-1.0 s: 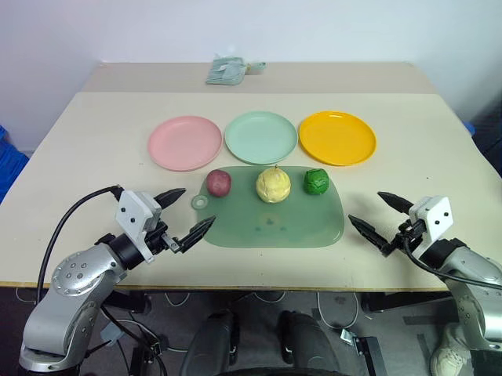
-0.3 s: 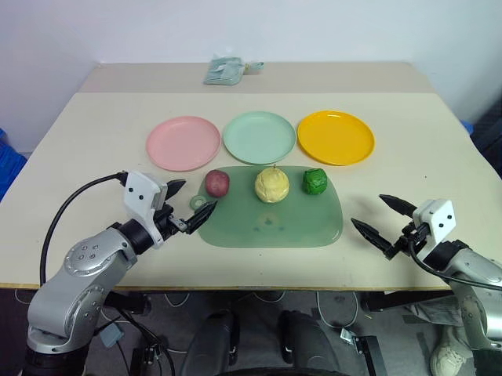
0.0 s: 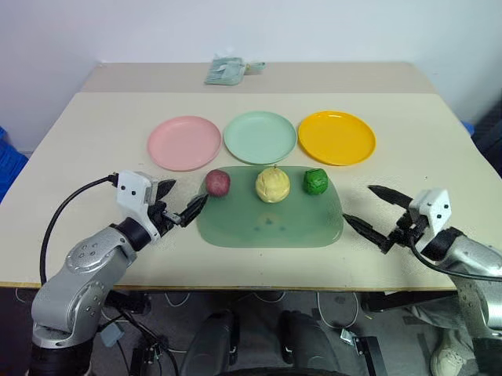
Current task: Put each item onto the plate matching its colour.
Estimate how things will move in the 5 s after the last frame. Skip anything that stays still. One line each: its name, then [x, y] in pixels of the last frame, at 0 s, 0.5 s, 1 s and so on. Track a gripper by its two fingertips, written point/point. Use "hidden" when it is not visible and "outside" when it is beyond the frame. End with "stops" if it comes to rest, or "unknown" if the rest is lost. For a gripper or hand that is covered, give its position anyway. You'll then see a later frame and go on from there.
purple-red round fruit: [218, 183] [218, 183] [222, 178] [220, 179] [204, 136] [173, 144] [169, 143] [165, 142] stops
pale yellow pear: [273, 185] [273, 185] [273, 185] [273, 185] [273, 185] [273, 185] [271, 185] [268, 185] [269, 176] [281, 131] [310, 108]
left gripper: [177, 180]/[209, 194] [177, 179]/[209, 188] [200, 171]/[229, 182] [206, 174]/[234, 183] [189, 135]/[217, 139] [163, 136]/[188, 134] [176, 163]/[194, 178] [188, 191]/[200, 223] [195, 206]/[205, 248] [195, 200]/[209, 241] [197, 195]/[214, 235]
right gripper: [367, 186]/[342, 214] [325, 177]/[311, 218] [318, 172]/[303, 212] [317, 169]/[301, 210] [321, 172]/[303, 211] [315, 161]/[296, 201] [301, 164]/[283, 200] [288, 166]/[269, 198] [278, 159]/[260, 187] [292, 114]/[272, 136] [320, 91]/[297, 105]

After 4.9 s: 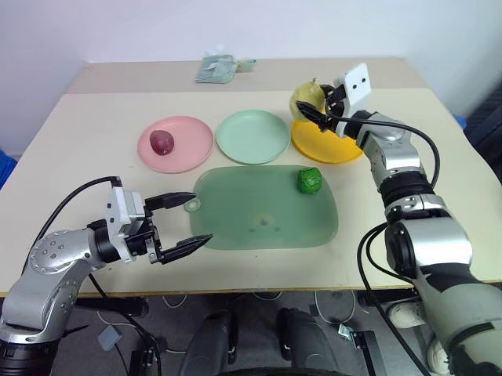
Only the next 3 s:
pale yellow pear: [307, 102] [322, 131] [328, 137] stops
small green vegetable: [310, 180] [304, 180] [305, 180] [307, 181] [277, 137] [251, 143] [250, 127]
left gripper: [197, 195]/[213, 235] [198, 193]/[217, 233] [209, 190]/[227, 230] [211, 194]/[227, 234] [209, 195]/[227, 234] [197, 199]/[222, 235] [180, 180]/[212, 207]
right gripper: [318, 86]/[296, 102] [329, 108]/[304, 120] [322, 150]/[303, 168] [314, 170]/[290, 189] [284, 130]/[260, 144] [259, 117]/[234, 133] [293, 127]/[270, 149]

